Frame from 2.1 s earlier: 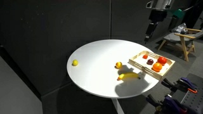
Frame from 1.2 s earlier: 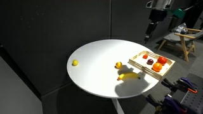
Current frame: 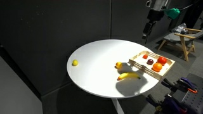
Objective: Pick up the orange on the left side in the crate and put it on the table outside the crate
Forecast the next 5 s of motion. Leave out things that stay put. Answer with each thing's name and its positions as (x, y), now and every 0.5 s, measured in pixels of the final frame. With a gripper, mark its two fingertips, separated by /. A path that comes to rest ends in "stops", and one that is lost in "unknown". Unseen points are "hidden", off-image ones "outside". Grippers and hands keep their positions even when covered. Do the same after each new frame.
gripper: (149, 36)/(144, 39) (150, 35)/(144, 38) (152, 36)/(144, 39) (151, 39)/(143, 43) (150, 43)/(142, 46) (151, 46)/(143, 48) (151, 46)/(143, 48) (151, 46)/(144, 49) (153, 48)/(145, 50) (157, 50)/(150, 53) (160, 53)/(153, 56)

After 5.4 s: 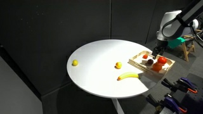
gripper: (161, 56)/(154, 59) (163, 58)/(156, 62) (163, 59)/(156, 63) (163, 59)/(156, 63) (163, 60)/(156, 64) (162, 61)/(155, 65) (161, 62)/(155, 66) (161, 64)/(155, 67) (160, 64)/(155, 67) (160, 64)/(155, 67) (161, 62)/(156, 65)

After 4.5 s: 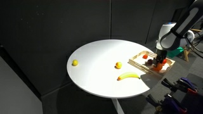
orange: (158, 66) (158, 65) (159, 60) (158, 60) (154, 62) (151, 65) (147, 67) (140, 65) (139, 64) stops
gripper: (160, 64)/(155, 67) (161, 63)/(156, 66) (162, 58)/(157, 61) (160, 57)/(156, 61) (156, 59)/(152, 63) (153, 61)/(150, 66) (148, 63)/(146, 68) (142, 62)/(139, 66) (140, 60)/(137, 64) stops

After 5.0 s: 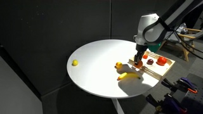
orange: (138, 64) (137, 63) (134, 62) (133, 65) (132, 65) (132, 64) (131, 64) (131, 65) (129, 68) (132, 68) (136, 69)
gripper: (140, 61)/(137, 64) (139, 59)/(135, 63) (136, 59)/(132, 63) (135, 61)/(132, 66) (134, 61)/(131, 65) (133, 61)/(130, 65) (133, 61)/(129, 65) (133, 61)/(130, 65) (133, 60)/(129, 65) (133, 60)/(129, 65) (134, 58)/(129, 63)

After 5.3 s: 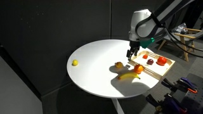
orange: (138, 69) (138, 69) (138, 69) (135, 68) (134, 67) (137, 69) stops
gripper: (135, 56)/(130, 60) (139, 53)/(133, 58) (145, 53)/(138, 58) (151, 52)/(144, 56) (152, 50)/(145, 55) (152, 50)/(145, 55) (152, 50)/(145, 55) (152, 50)/(145, 55) (152, 47)/(145, 52) (158, 46)/(151, 50) (164, 43)/(157, 47)

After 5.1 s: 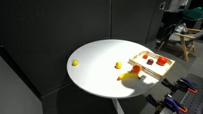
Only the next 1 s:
gripper: (166, 42)/(159, 46) (169, 39)/(162, 43) (170, 39)/(163, 43)

